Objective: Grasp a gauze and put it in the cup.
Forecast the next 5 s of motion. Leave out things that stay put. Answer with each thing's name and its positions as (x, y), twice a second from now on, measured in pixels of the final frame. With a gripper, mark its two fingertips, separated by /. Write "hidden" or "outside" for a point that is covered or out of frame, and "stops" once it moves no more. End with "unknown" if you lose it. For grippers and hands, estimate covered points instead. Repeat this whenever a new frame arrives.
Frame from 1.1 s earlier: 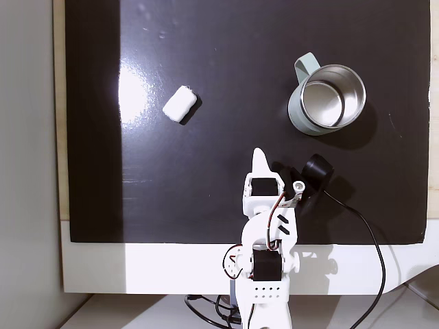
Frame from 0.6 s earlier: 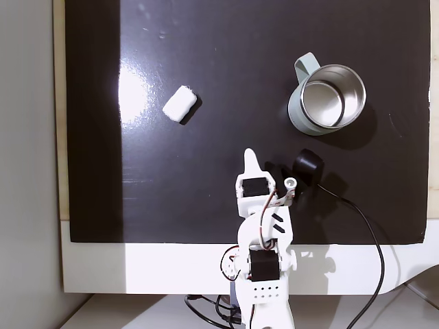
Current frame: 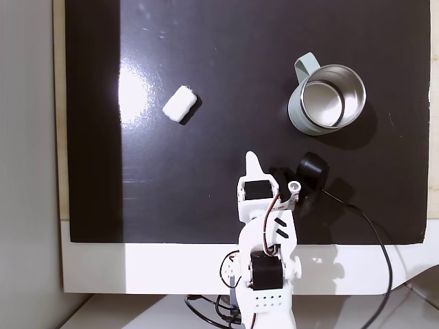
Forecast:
gripper: (252, 152)/(252, 152) (251, 122)/(251, 122) (235, 110)/(229, 100) (212, 97)/(192, 75) (199, 108)/(179, 90) (185, 116)/(169, 104) (185, 115)/(181, 112) (182, 95)/(178, 91) (263, 64)/(262, 58) (354, 80)/(356, 73) (349, 101)/(351, 95)

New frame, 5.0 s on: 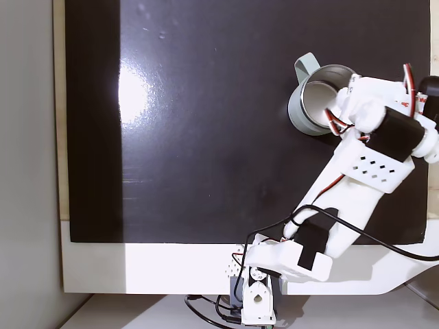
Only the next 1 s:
gripper: (349, 101)/(351, 95) (322, 103)/(323, 97) (327, 104)/(332, 70)

